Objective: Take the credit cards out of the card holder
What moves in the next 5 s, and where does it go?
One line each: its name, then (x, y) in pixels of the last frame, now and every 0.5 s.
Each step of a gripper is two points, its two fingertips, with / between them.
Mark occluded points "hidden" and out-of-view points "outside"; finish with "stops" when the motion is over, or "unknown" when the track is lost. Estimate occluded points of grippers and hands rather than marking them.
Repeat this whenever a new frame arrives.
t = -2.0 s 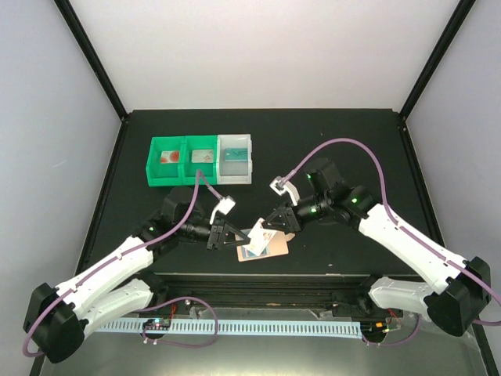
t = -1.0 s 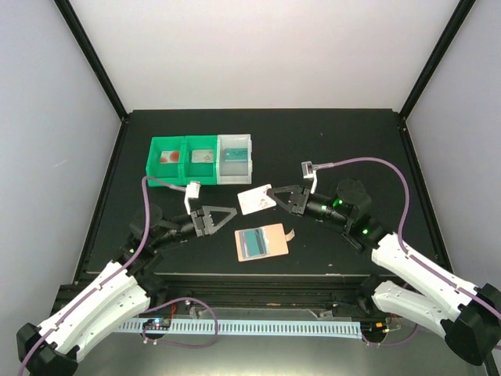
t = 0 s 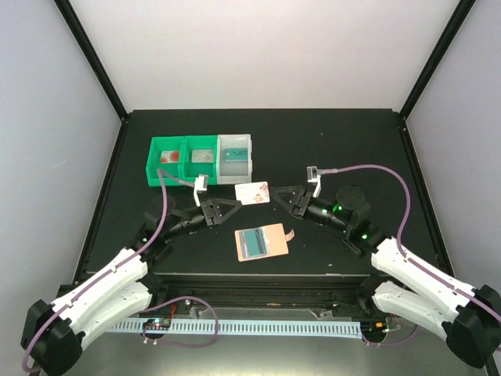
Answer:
white floral card: (252, 193) (234, 186) (213, 165) (201, 154) (201, 149) (201, 146) (203, 150) (203, 152) (202, 155) stops
robot's left gripper: (240, 203)/(240, 203) (221, 196)/(221, 196) (202, 172)/(203, 171) (193, 158)/(194, 158) (197, 151)/(197, 151) (197, 149)/(197, 149) (198, 154)/(199, 154) (197, 155)/(200, 153) (192, 149)/(201, 145) (186, 159)/(208, 148) (191, 178)/(211, 168)
robot's right gripper: (271, 190)/(274, 194) (278, 201)/(291, 203) (275, 213)/(290, 208) (277, 217)/(292, 210) (276, 217)/(292, 210) (276, 217)/(292, 211) (276, 217)/(292, 211) (276, 216)/(291, 210) (277, 217)/(292, 212) (276, 219)/(294, 218) (275, 226)/(283, 227)

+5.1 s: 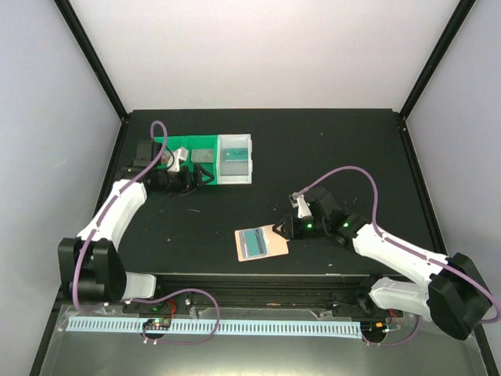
teal VIP card: (254, 243) (254, 243) (254, 243) (254, 242) (254, 243) (255, 242) (260, 242) (266, 242) (272, 242) stops
robot's left gripper: (195, 188)/(214, 178) (215, 216)/(232, 210) (226, 229)/(241, 222) (232, 237)/(246, 228) (240, 236)/(253, 228) (246, 235)/(260, 227) (252, 235)/(265, 226) (262, 236)/(276, 228) (264, 235)/(277, 229) (259, 236)/(268, 233) (257, 239)/(266, 236)
robot's right gripper: (273, 229)/(281, 229) (264, 239)/(269, 239) (262, 247)/(266, 247) (263, 249)/(263, 249) (262, 249)/(262, 249) (262, 249)/(262, 249) (263, 248)/(266, 248) (270, 240)/(274, 240) (278, 234)/(283, 235) (277, 242)/(282, 242) (275, 243)/(279, 243)

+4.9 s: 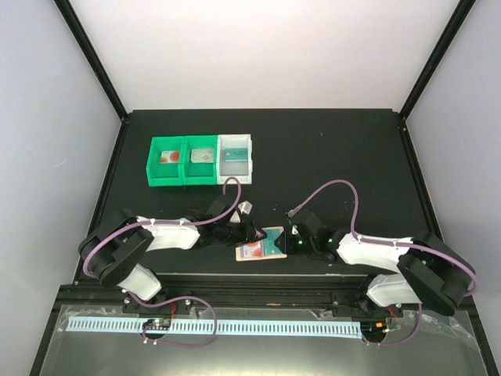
teal VIP card: (272, 242) (272, 242) (272, 242) (272, 241) (271, 241) (270, 241) (269, 241) (265, 242) (258, 241) (255, 242) (259, 248)
robot's left gripper: (257, 239)/(266, 236) (257, 239)/(267, 236) (258, 239)/(267, 236) (260, 238)/(268, 236) (262, 240)/(267, 238) (261, 241)/(264, 240) (261, 242)/(261, 242) (257, 242)/(258, 242) (251, 240)/(251, 240) (247, 242)/(247, 242) (251, 246)/(252, 246)
robot's right gripper: (275, 243)/(279, 243) (276, 243)/(280, 243) (277, 244)/(280, 244) (276, 244)/(279, 244) (276, 243)/(278, 243) (276, 243)/(278, 243) (276, 243)/(278, 243) (276, 243)/(278, 243) (277, 243)/(279, 243) (273, 227)/(277, 226) (267, 229)/(274, 222)

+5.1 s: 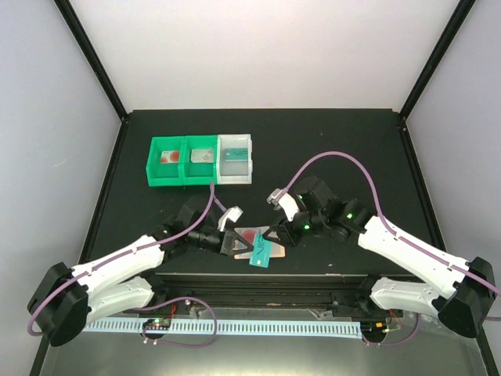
teal VIP card: (261, 250) (260, 254) (258, 253) (254, 245) (249, 214) (250, 196) (247, 195) (246, 195) (243, 197) (237, 192) (230, 181)
robot's left gripper: (252, 248)/(252, 248) (252, 253)/(252, 253) (250, 253)/(251, 253) (235, 225)/(245, 230) (221, 219)/(232, 217) (233, 216)/(236, 212) (236, 209)/(236, 207) (236, 209)/(236, 209) (234, 213)/(234, 213) (226, 203)/(227, 203) (221, 191)/(222, 191)
robot's right gripper: (264, 236)/(271, 229) (258, 246)/(265, 236) (259, 245)/(259, 245) (256, 234)/(256, 234) (256, 203)/(256, 203) (259, 187)/(259, 187) (258, 188)/(258, 188) (256, 188)/(256, 188) (258, 191)/(265, 198) (267, 203)/(283, 206) (270, 209)/(287, 209)

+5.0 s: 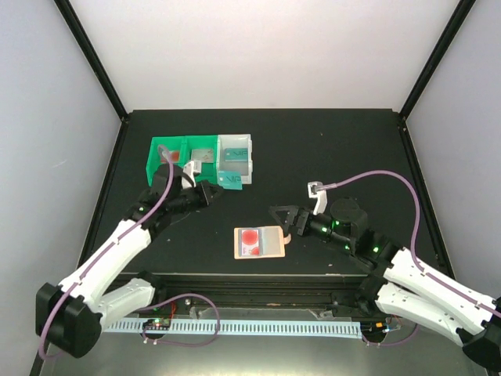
teal VIP card: (229, 180) (232, 163) (234, 155) (235, 151) (237, 150) (238, 148) (238, 148) (238, 148) (238, 148) (237, 151) (236, 154)
robot's left gripper: (221, 189)/(222, 189) (225, 171)/(226, 171) (227, 156)/(227, 156) (231, 157)/(231, 157) (234, 153)/(234, 153) (235, 151)/(236, 151) (235, 151)/(237, 150) (234, 149)/(237, 148) (233, 145)/(237, 143) (230, 145)/(237, 143) (226, 142)/(240, 138)
robot's right gripper: (270, 210)/(288, 210) (272, 211)/(289, 210) (273, 213)/(291, 212) (274, 213)/(293, 213) (272, 214)/(292, 213) (272, 213)/(292, 213) (273, 213)/(294, 213) (275, 211)/(296, 211) stops

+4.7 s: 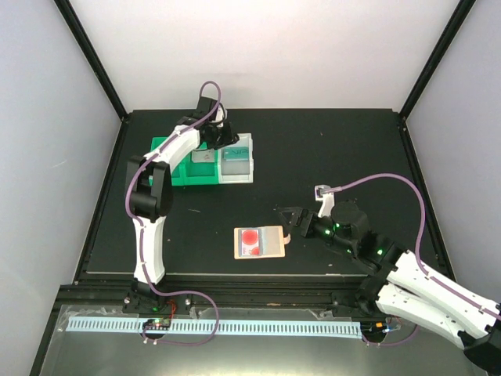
white card with red circles: (250, 242) (250, 242) (250, 242) (250, 242) (250, 242) (250, 242) (250, 242) (251, 242) (252, 242) (258, 240) (262, 239)
robot's left gripper: (229, 142)/(238, 139) (220, 137)/(243, 130) (209, 159)/(234, 154) (214, 208)/(232, 205) (231, 228)/(240, 226) (240, 237)/(242, 237) stops
robot's right gripper: (277, 211)/(298, 212) (278, 213)/(298, 214) (275, 221)/(291, 222) (267, 230)/(274, 230) (262, 237)/(268, 237) (260, 241)/(265, 241) (259, 244)/(263, 244) (255, 242)/(259, 242) (260, 242)/(260, 242) (264, 241)/(264, 241) (269, 238)/(269, 238)

